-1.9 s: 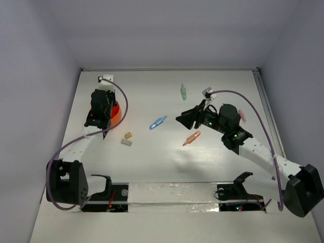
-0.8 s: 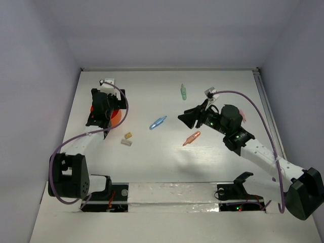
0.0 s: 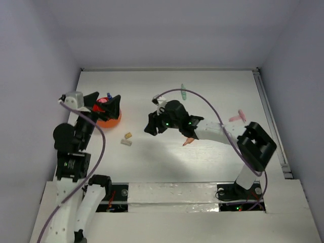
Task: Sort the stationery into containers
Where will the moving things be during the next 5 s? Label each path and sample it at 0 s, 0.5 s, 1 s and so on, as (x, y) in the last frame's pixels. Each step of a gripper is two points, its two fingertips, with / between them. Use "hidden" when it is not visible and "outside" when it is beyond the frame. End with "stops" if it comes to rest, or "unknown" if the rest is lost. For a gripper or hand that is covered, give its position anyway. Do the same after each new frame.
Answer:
robot's left gripper: (98, 92)/(119, 95) (99, 110)/(119, 112) (101, 113)/(121, 115) (101, 113)/(120, 114) (90, 115)/(111, 112) (90, 115)/(110, 112) (90, 115)/(110, 112) (89, 115)/(109, 112) (92, 108)/(111, 102) (114, 138)/(127, 129) (119, 144)/(129, 136)
robot's right gripper: (144, 130)/(150, 126) (126, 135)/(135, 128) (125, 135)/(130, 131) (126, 134)/(130, 131) (107, 116)/(110, 113) (97, 113)/(101, 110) (97, 114)/(101, 111) (97, 117)/(103, 112) (111, 116)/(117, 111) (168, 129)/(173, 126) (168, 139)/(172, 136)

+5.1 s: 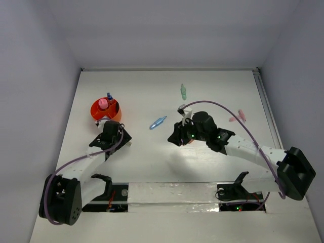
robot's left gripper: (120, 144)/(129, 137) (125, 138)/(127, 137) (126, 137)/(132, 134) (126, 137)/(128, 137) (100, 117)/(102, 116) (93, 112)/(95, 110) (94, 111)/(95, 108) (95, 114)/(97, 111) (94, 114)/(98, 109) (103, 117)/(107, 113) (110, 118)/(117, 113)

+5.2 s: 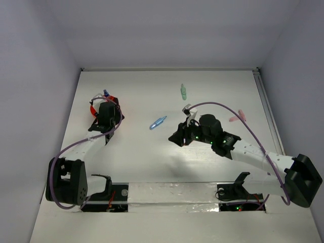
green highlighter: (183, 92) (183, 92) (183, 92) (183, 92) (183, 92) (183, 92) (183, 92) hidden (182, 91) (176, 100) (168, 113)
black-handled scissors: (115, 102) hidden hidden hidden hidden hidden hidden hidden (100, 97) stops
robot's left gripper: (113, 118)/(119, 113) (120, 105)/(127, 101) (113, 110)/(120, 105) (112, 112)/(119, 108) (122, 105)/(129, 102) (129, 102)/(137, 102) (128, 107)/(136, 109) (128, 108)/(136, 110) (134, 109)/(141, 109) (158, 114)/(165, 114) (158, 109)/(164, 108)
robot's right gripper: (168, 139)/(172, 135) (168, 139)/(171, 136) (168, 139)/(171, 136) (168, 139)/(171, 136) (171, 134)/(174, 132) (180, 118)/(185, 117) (182, 99)/(189, 99) (182, 97)/(187, 97) (185, 102)/(187, 102) (172, 117)/(174, 116) (171, 122)/(173, 122)

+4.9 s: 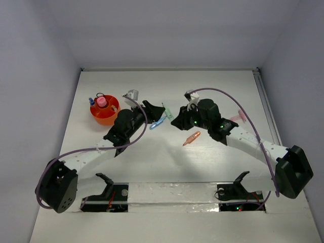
green highlighter: (168, 113) (167, 114) (167, 115) (166, 121) (167, 119) (168, 118) (167, 119) (167, 115) (165, 104) (161, 108) (160, 108)
robot's left gripper: (158, 108)/(164, 108) (162, 109)/(166, 109) (163, 108)/(166, 108) (161, 105)/(166, 105) (157, 108)/(166, 108) (165, 107)/(167, 106) (165, 106)/(166, 106) (160, 104)/(173, 109) (146, 110)/(158, 115) (154, 112)/(164, 117) (160, 113)/(162, 114)
robot's right gripper: (171, 122)/(173, 121) (170, 124)/(172, 123) (170, 125)/(171, 124) (170, 131)/(172, 130) (172, 128)/(174, 127) (172, 127)/(174, 126) (172, 129)/(174, 128) (172, 123)/(173, 121) (173, 115)/(175, 114) (170, 119)/(172, 118) (170, 119)/(171, 119)

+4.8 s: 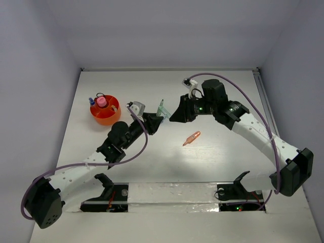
green highlighter: (160, 108) (160, 109) (160, 110) (162, 113) (164, 113) (163, 114) (162, 116) (161, 118) (154, 119) (134, 113) (122, 108)
robot's left gripper: (158, 114)/(162, 116) (160, 113)/(162, 114) (159, 117)/(161, 118) (161, 120)/(163, 121) (162, 121)/(164, 122) (162, 121)/(164, 122) (161, 122)/(163, 123) (160, 122)/(162, 123) (153, 123)/(155, 123) (127, 116)/(143, 119) (101, 109)/(121, 111)
robot's right gripper: (170, 119)/(171, 118) (170, 120)/(171, 119) (173, 109)/(175, 108) (169, 98)/(170, 97) (165, 97)/(167, 96) (164, 100)/(165, 100) (161, 109)/(163, 108) (161, 111)/(162, 110) (154, 110)/(155, 109) (134, 102)/(136, 101) (119, 101)/(121, 101)

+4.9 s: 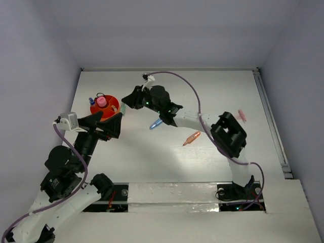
green highlighter: (123, 108) (116, 108) (110, 108) hidden hidden hidden hidden hidden hidden hidden hidden
black-handled scissors: (100, 97) (100, 97) (100, 97) (95, 100) (93, 102) stops
robot's left gripper: (103, 110)/(122, 112) (99, 111)/(120, 111) (97, 108)/(118, 108) (97, 107)/(118, 108) (97, 107)/(118, 107) (105, 106)/(125, 108) (109, 105)/(127, 108) stops
robot's right gripper: (122, 99)/(124, 99) (108, 99)/(110, 98) (109, 100)/(111, 99) (111, 102)/(113, 101) (110, 105)/(117, 101) (154, 116)/(157, 115) (152, 134)/(163, 131) (149, 126)/(160, 123) (148, 126)/(161, 121) (146, 122)/(158, 116) (152, 123)/(160, 121)

